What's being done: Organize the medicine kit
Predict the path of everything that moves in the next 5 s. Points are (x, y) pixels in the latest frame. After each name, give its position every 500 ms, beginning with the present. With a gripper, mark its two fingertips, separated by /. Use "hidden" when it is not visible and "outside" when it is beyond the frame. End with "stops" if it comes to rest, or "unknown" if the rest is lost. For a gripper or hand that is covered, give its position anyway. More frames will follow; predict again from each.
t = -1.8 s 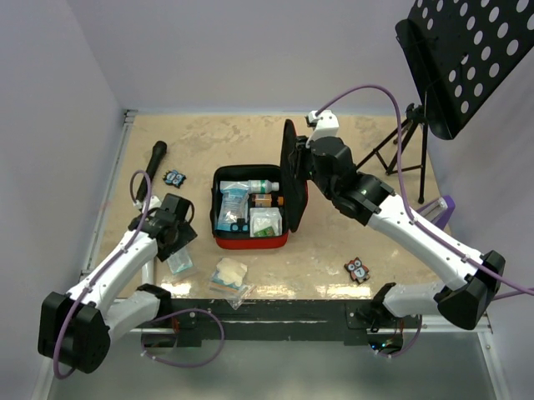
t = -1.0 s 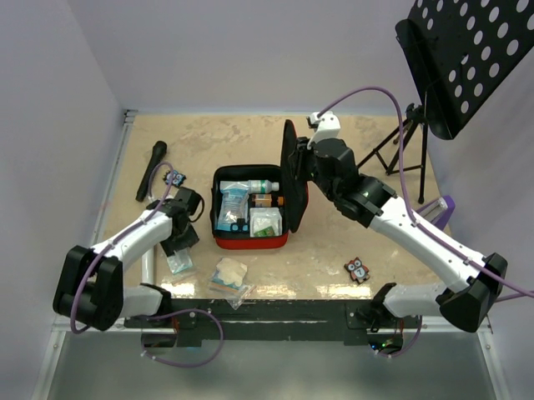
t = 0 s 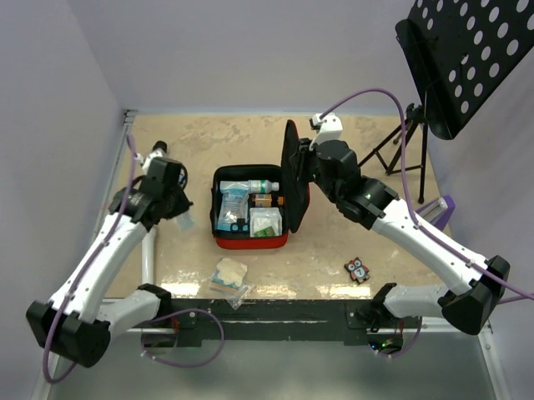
red and black medicine case: (261, 198) (270, 201) (278, 205) (282, 206) (282, 206) (282, 206) (282, 206) (282, 206) (280, 207) (276, 207) (272, 207)
small clear teal packet: (184, 220) (212, 191) (239, 163) (251, 161) (249, 181) (248, 186) stops
robot's left gripper: (185, 206)/(185, 206) (226, 157)/(226, 157) (246, 141)/(246, 141) (248, 154)/(248, 154) (247, 172)/(247, 172) (247, 180)/(247, 180) stops
robot's right gripper: (292, 158)/(300, 157) (293, 154)/(304, 153) (293, 154)/(302, 153) (304, 163)/(328, 163) (333, 190)/(352, 198) (351, 201)/(366, 212) (350, 209)/(358, 215) (351, 208)/(353, 209) (351, 211)/(351, 211) (353, 194)/(353, 194) (338, 174)/(338, 174)

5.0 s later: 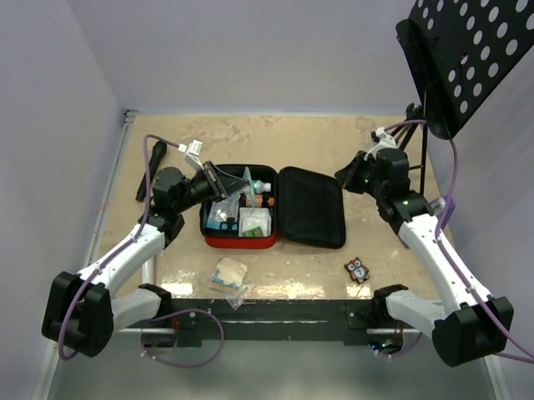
red and black medicine case: (272, 207) (272, 207) (272, 206) (272, 205) (260, 202) (251, 203) (249, 206) stops
small clear teal packet: (249, 189) (249, 189) (249, 189) (249, 190) (249, 189) (250, 188) (250, 185) (250, 184) (250, 184) (256, 179) (269, 169)
robot's left gripper: (248, 182)/(248, 182) (248, 182)/(248, 182) (248, 182)/(248, 182) (248, 183)/(248, 183) (248, 185)/(248, 185) (249, 173)/(249, 173) (249, 172)/(249, 172) (249, 176)/(249, 176) (249, 176)/(249, 176) (249, 176)/(249, 176) (257, 157)/(257, 157)
robot's right gripper: (337, 174)/(337, 174) (336, 198)/(346, 201) (336, 206)/(343, 208) (339, 203)/(339, 203) (331, 192)/(331, 192) (327, 174)/(327, 174) (314, 208)/(331, 208) (314, 213)/(321, 214) (317, 210)/(317, 210) (322, 193)/(322, 193) (319, 182)/(319, 182)

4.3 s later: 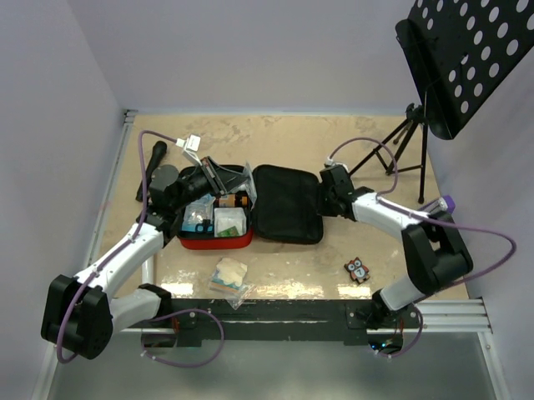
small clear teal packet: (250, 184) (263, 174) (274, 165) (249, 176) (224, 186) (222, 218) (223, 251) (242, 267) (249, 273) stops
robot's left gripper: (249, 177)/(249, 177) (250, 168)/(250, 168) (274, 154)/(274, 154) (270, 162)/(270, 162) (225, 179)/(225, 179) (213, 198)/(213, 198) (227, 244)/(227, 244) (226, 234)/(247, 241) (210, 218)/(236, 216) (183, 218)/(210, 206) (181, 224)/(206, 212)
robot's right gripper: (320, 210)/(320, 210) (320, 180)/(320, 180) (313, 180)/(313, 180) (302, 212)/(318, 212) (284, 240)/(296, 239) (286, 240)/(299, 240) (287, 229)/(302, 229) (288, 226)/(306, 227) (285, 245)/(297, 254) (273, 243)/(282, 258) (279, 241)/(285, 260)

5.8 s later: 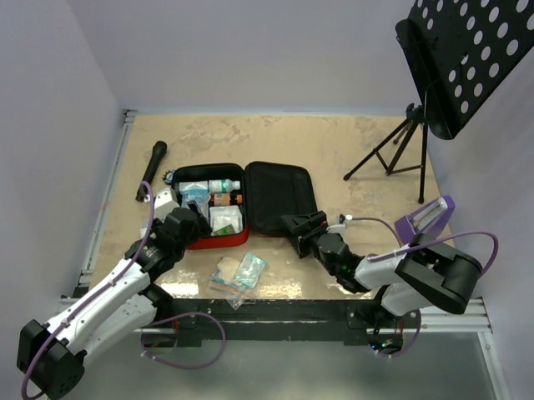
red and black medicine case: (244, 202) (232, 196) (217, 192) (213, 193) (212, 193) (210, 194) (213, 194) (220, 193) (226, 192) (229, 191) (235, 191)
robot's left gripper: (181, 231)/(205, 220) (182, 231)/(206, 220) (182, 231)/(207, 220) (182, 231)/(206, 219) (182, 230)/(206, 219) (183, 230)/(207, 218) (183, 229)/(207, 218) (192, 213)/(217, 205) (196, 212)/(221, 205) stops
robot's right gripper: (282, 217)/(286, 233) (278, 200)/(285, 209) (237, 195)/(255, 191) (231, 193)/(256, 187) (221, 177)/(247, 169) (211, 149)/(236, 141) (215, 146)/(226, 142) (241, 149)/(253, 146) (260, 150)/(272, 148) (263, 146)/(276, 144) (272, 145)/(274, 145)

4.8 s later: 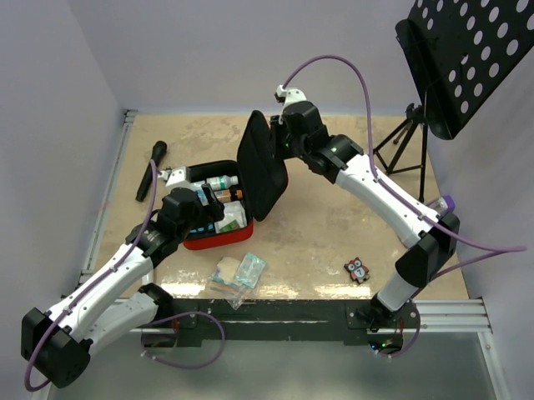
red and black medicine case: (231, 191) (243, 192) (265, 191) (268, 191) (268, 188) stops
small clear teal packet: (249, 273) (249, 273) (249, 273) (249, 273) (249, 273) (251, 274) (255, 277) (259, 280) (258, 282) stops
robot's left gripper: (197, 212)/(222, 205) (202, 212)/(228, 208) (222, 222)/(245, 225) (237, 256)/(257, 262) (236, 260)/(251, 264) (240, 260)/(253, 264) (250, 266)/(252, 267) (245, 264)/(262, 269) (257, 271)/(278, 281) (259, 270)/(264, 272) (260, 269)/(260, 269)
robot's right gripper: (269, 145)/(272, 144) (288, 144)/(289, 144) (306, 147)/(307, 147) stops

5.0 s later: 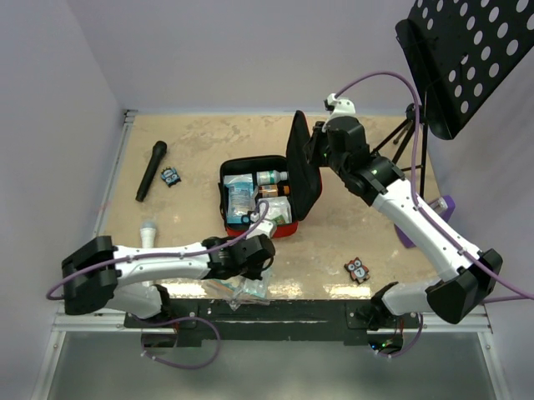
small clear teal packet: (257, 284) (257, 286) (259, 289) (255, 287) (254, 269) (268, 216) (284, 169) (288, 153) (305, 157) (313, 156) (319, 151)
robot's left gripper: (260, 269)/(260, 269) (256, 273)/(279, 283) (269, 281)/(276, 284) (269, 280)/(269, 280) (267, 260)/(267, 260) (262, 211)/(262, 211) (284, 164)/(284, 164) (288, 143)/(288, 143) (303, 151)/(303, 151) (311, 146)/(311, 146) (318, 142)/(318, 142)
robot's right gripper: (306, 147)/(308, 147) (307, 148)/(309, 148) (309, 149)/(310, 149) (309, 150)/(311, 150) (309, 151)/(311, 151) (308, 154)/(309, 154) (310, 161)/(311, 161) (308, 159)/(311, 159) (314, 169)/(318, 170) (317, 175)/(323, 175) (320, 182)/(327, 182)

